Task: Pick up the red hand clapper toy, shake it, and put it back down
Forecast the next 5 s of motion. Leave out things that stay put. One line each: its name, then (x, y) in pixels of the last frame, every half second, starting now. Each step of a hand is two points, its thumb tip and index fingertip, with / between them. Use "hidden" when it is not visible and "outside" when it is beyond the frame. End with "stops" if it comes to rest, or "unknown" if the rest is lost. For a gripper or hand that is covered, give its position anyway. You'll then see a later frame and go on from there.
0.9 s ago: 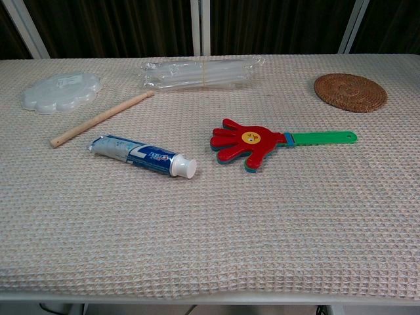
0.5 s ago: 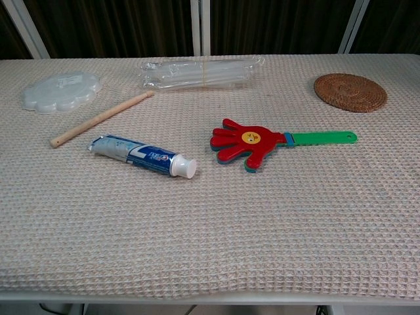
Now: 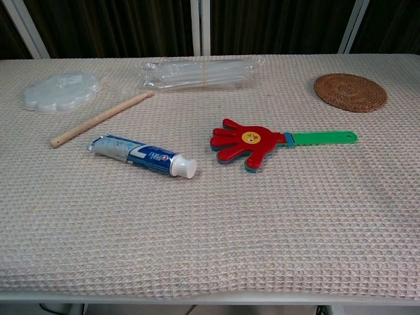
red hand clapper toy with green handle: (270, 142) (270, 142) (270, 142) (270, 142) (270, 142) (269, 140) (264, 131) (260, 106) (266, 60) (341, 11) (346, 2)
five-fingered robot hand: outside (350, 143)/(320, 80) (293, 147)/(270, 103) (287, 150)/(270, 118) (282, 152)/(269, 128) (279, 145)/(270, 129) (273, 134)/(267, 124) (269, 111)/(264, 101) (273, 69)/(271, 56) outside outside

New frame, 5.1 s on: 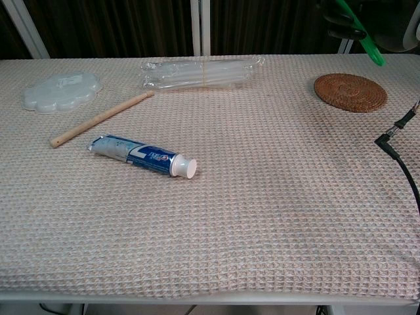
red hand clapper toy with green handle: (343, 3) (299, 47) (320, 33) (368, 11) (345, 31) (316, 49) (366, 12) (371, 3) (311, 57) (288, 94) (283, 130)
five-fingered robot hand: outside (310, 53)/(306, 39) (312, 48)/(307, 33) outside (329, 53)/(324, 39) (327, 53)/(323, 39) outside outside (306, 74)/(303, 60) (296, 100)/(294, 88) (300, 139)/(288, 79)

